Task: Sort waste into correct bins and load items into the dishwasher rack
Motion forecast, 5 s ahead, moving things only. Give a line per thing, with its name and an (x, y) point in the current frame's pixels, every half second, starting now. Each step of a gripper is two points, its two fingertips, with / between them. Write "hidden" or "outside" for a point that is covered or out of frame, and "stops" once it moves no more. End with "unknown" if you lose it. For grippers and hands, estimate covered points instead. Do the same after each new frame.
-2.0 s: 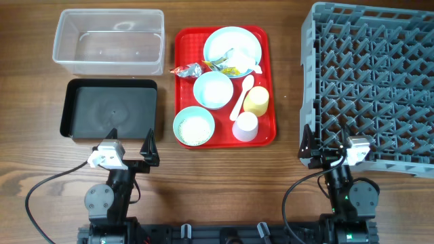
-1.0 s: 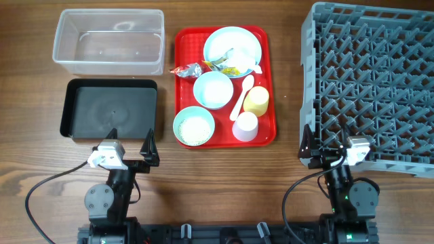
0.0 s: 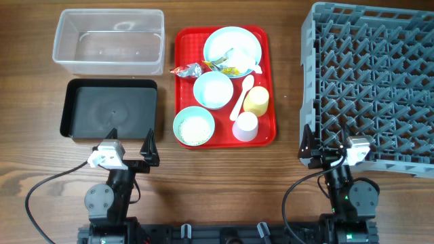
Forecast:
red and silver wrapper: (188, 70) (188, 70) (188, 70) (188, 70) (186, 73) hidden (142, 51) stops
yellow wrapper: (222, 64) (222, 64) (222, 64) (222, 64) (222, 64) (222, 64) (222, 64) (222, 64) (222, 64) (211, 4) hidden
robot's left gripper: (117, 129)/(150, 130) (121, 127)/(155, 131) (128, 49)/(165, 53) (187, 53)/(215, 59) (194, 67)/(199, 68) (195, 42)/(195, 42) (105, 23)/(139, 22) (218, 42)/(243, 57) (231, 63)/(231, 63) (204, 19)/(204, 19) (130, 12)/(163, 19)
robot's right gripper: (307, 125)/(341, 123) (303, 126)/(338, 120) (303, 95)/(340, 89) (293, 88)/(322, 89) stops

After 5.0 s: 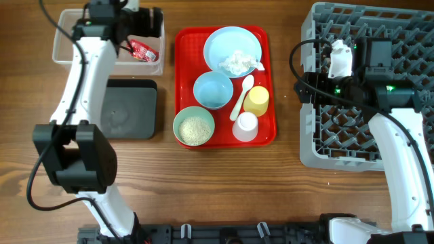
red and silver wrapper: (142, 51) (142, 51) (142, 51) hidden (147, 43) stops
crumpled white napkin: (241, 62) (242, 62) (243, 62) (211, 11) (123, 51) stops
green bowl: (194, 126) (194, 126) (194, 126) (194, 126) (194, 126) (194, 126) (193, 126) (179, 124) (129, 112) (119, 100) (114, 90)
white rice: (195, 129) (195, 129) (195, 129) (195, 129) (195, 129) (195, 129) (194, 130) (178, 128) (125, 118) (112, 120) (109, 119)
robot's left gripper: (130, 12)/(163, 19) (230, 44)/(254, 60) (243, 62)/(246, 64) (206, 18)/(206, 18) (111, 40)/(143, 39) (204, 124)/(229, 136) (209, 135)/(215, 136) (210, 129)/(210, 129) (143, 104)/(143, 104) (122, 92)/(122, 92) (110, 79)/(110, 79)

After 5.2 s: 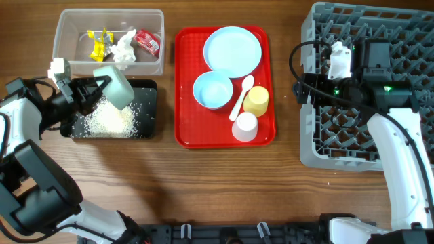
green bowl: (114, 87) (159, 96) hidden hidden hidden (195, 115) stops
light blue bowl: (213, 90) (213, 90) (221, 88) (227, 86) stops
pale pink cup: (245, 127) (245, 127) (245, 127) (245, 127) (245, 127) (245, 127) (259, 123) (282, 116) (304, 109) (380, 128) hidden
robot's left gripper: (109, 78)/(109, 78) (140, 78)/(140, 78) (212, 125)/(212, 125) (193, 114)/(222, 127) (125, 81)/(160, 74) (101, 82)/(138, 73) (94, 88)/(130, 77) stops
robot's right gripper: (293, 88)/(324, 90) (293, 87)/(324, 90) (293, 89)/(324, 91) (287, 84)/(315, 85) (244, 94)/(275, 88) (235, 123)/(265, 116) (235, 130)/(258, 126) (238, 131)/(259, 127) (295, 107)/(321, 110) (389, 119)/(410, 137) (380, 130)/(410, 155)

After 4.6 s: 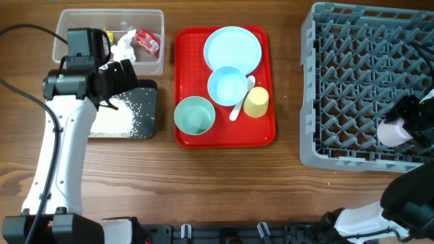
pale pink cup: (395, 132) hidden hidden (386, 149) hidden hidden hidden (386, 149) stops
yellow cup: (256, 102) (256, 102) (256, 102) (258, 103) (264, 106) (285, 112) (363, 132) (426, 146) stops
robot's right gripper: (387, 122)/(408, 139) (380, 130)/(410, 155) (307, 77)/(344, 85) (248, 95)/(273, 95) (252, 109)/(271, 109) (271, 97)/(293, 100) (424, 108)/outside outside outside outside (376, 59)/(407, 78)

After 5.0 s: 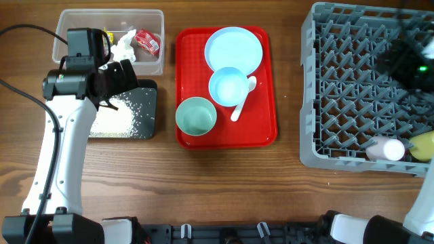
light blue bowl: (229, 87) (229, 87) (229, 87) (229, 87) (239, 73) (329, 31) (368, 11) (357, 19) (351, 27) (334, 36) (329, 39)
robot's right gripper: (376, 59)/(407, 78) (315, 66)/(348, 74) (304, 70)/(336, 76) (242, 77)/(260, 78) (251, 83)/(252, 83) (365, 35)/(365, 35) (372, 18)/(373, 18) (364, 26)/(364, 26) (363, 36)/(365, 36) (322, 50)/(340, 44) (301, 39)/(333, 34)

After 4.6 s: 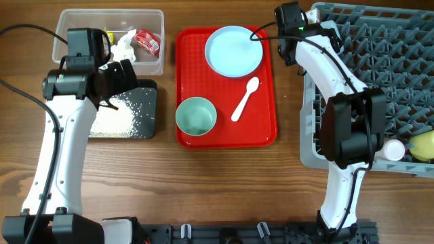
green bowl: (196, 116) (198, 116) (199, 116) (242, 103) (312, 82) (367, 66) (351, 71) hidden hidden hidden hidden
pale pink cup: (386, 149) (387, 149) (388, 149) hidden hidden hidden hidden (399, 152) stops
robot's right gripper: (320, 52)/(340, 44) (272, 46)/(300, 44) (208, 116)/(219, 113) (278, 70)/(279, 70) (373, 70)/(373, 70) (373, 73)/(374, 73) (359, 78)/(359, 78) (358, 88)/(359, 88) (362, 90)/(362, 90) (363, 89)/(364, 89) (368, 86)/(368, 86)

